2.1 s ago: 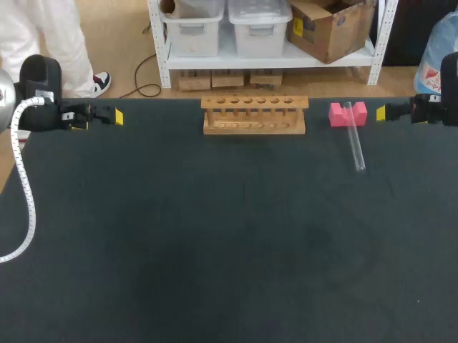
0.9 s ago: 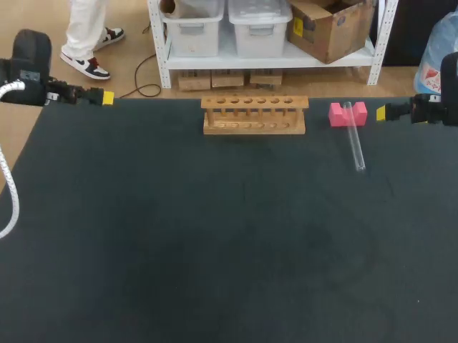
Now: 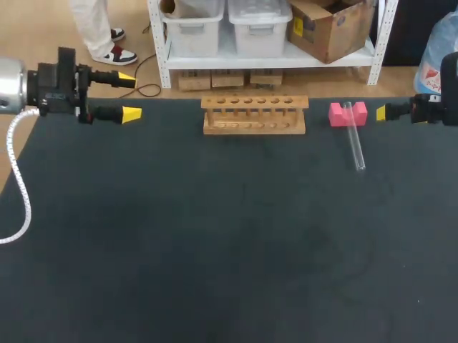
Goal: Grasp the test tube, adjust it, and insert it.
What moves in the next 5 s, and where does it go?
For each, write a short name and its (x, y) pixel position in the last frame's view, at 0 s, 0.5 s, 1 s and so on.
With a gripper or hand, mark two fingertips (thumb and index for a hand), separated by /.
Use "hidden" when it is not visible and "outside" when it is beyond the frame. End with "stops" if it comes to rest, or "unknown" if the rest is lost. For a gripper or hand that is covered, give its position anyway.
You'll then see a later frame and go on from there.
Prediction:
robot's left gripper: (133, 84)/(136, 112) (140, 84)/(145, 110) stops
robot's right gripper: (380, 117)/(413, 119) (380, 117)/(413, 119) (380, 117)/(413, 119) (364, 119)/(397, 116) (356, 112)/(392, 101) (357, 115)/(396, 105) (346, 121)/(385, 110) (338, 131)/(378, 121) (333, 138)/(371, 130) (337, 137)/(374, 130) (338, 138)/(370, 131)

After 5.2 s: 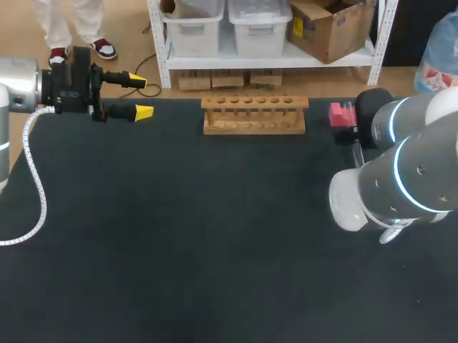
clear glass test tube: (354, 136) (355, 136) (355, 135) (357, 135) (359, 133) (349, 126) (332, 118) (314, 109) (294, 108) (283, 110) (280, 114)
robot's right gripper: (340, 137)/(366, 133) (344, 137)/(359, 134) (349, 135)/(357, 134) (351, 136)/(359, 134) (353, 133)/(361, 132) (354, 125)/(363, 124) (349, 113)/(358, 112) (315, 106)/(324, 105) (283, 105)/(292, 104) (278, 110)/(287, 108) (275, 114)/(284, 112)

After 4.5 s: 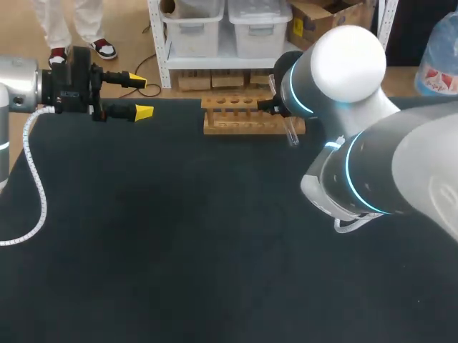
clear glass test tube: (283, 110) (280, 114) (276, 116) (276, 116) (276, 116) (276, 116) (275, 118) (275, 117) (275, 112) (284, 101) (293, 89)
robot's right gripper: (278, 110)/(287, 108) (275, 114)/(284, 112) (272, 117)/(280, 116) (268, 122)/(277, 121) (268, 120)/(276, 119) (271, 116)/(279, 115) (271, 119)/(279, 118) (270, 120)/(278, 119) (270, 117)/(278, 116) (278, 101)/(287, 100) (287, 86)/(297, 85)

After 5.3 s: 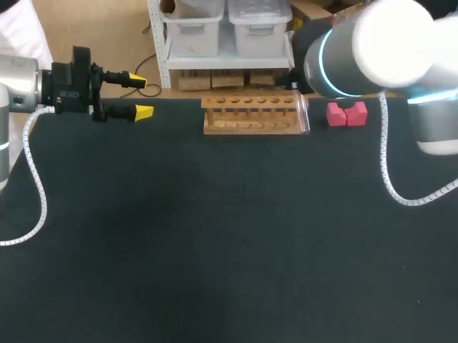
hand on the left: outside outside outside outside outside outside (35, 46)/(42, 49) (44, 47)/(51, 49) (51, 48)/(58, 50) (43, 45)/(50, 47) (20, 22)/(20, 32)
hand on the right: outside outside outside outside outside outside (296, 14)/(308, 20) (299, 28)/(309, 33) (295, 45)/(305, 46) (273, 27)/(285, 31) outside

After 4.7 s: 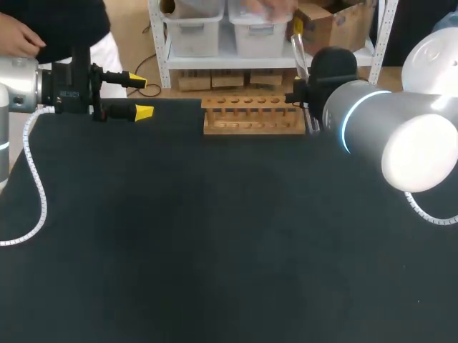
clear glass test tube: (305, 84) (305, 84) (306, 87) (289, 90) (281, 105) (283, 111) (283, 113) (283, 113) (282, 112) (279, 107) (283, 90)
red-handled pliers: hidden hidden hidden hidden (68, 19) (78, 10) hidden hidden hidden hidden hidden
hand on the left: (38, 43)/(45, 46) (9, 9)/(3, 23) (6, 10)/(1, 19) outside outside (30, 2)/(26, 10) outside outside outside outside outside
robot's right gripper: (300, 81)/(309, 80) (300, 81)/(309, 80) (300, 84)/(310, 83) (284, 88)/(294, 88) (276, 102)/(285, 102) (279, 109)/(287, 109) (278, 110)/(286, 110) (278, 114)/(286, 114) (277, 110)/(285, 111) (274, 106)/(282, 106) (284, 84)/(293, 84)

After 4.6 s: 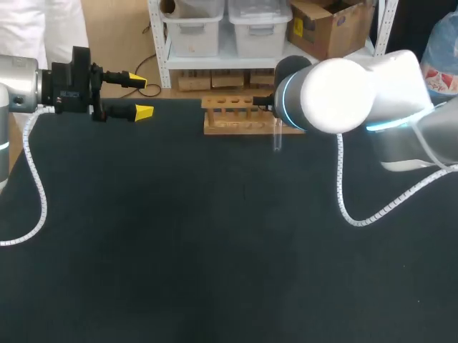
clear glass test tube: (278, 106) (284, 86) (290, 66) (292, 54) (288, 54) (285, 54) (283, 54) (282, 55) (282, 57) (280, 59) (280, 65)
robot's right gripper: (274, 104)/(283, 104) (288, 78)/(297, 78) (293, 60)/(302, 60) (291, 45)/(300, 45) (283, 45)/(292, 46) (282, 49)/(291, 49) (280, 49)/(289, 50) (278, 50)/(287, 50) (280, 54)/(289, 54) (278, 55)/(287, 55) (277, 62)/(286, 63)

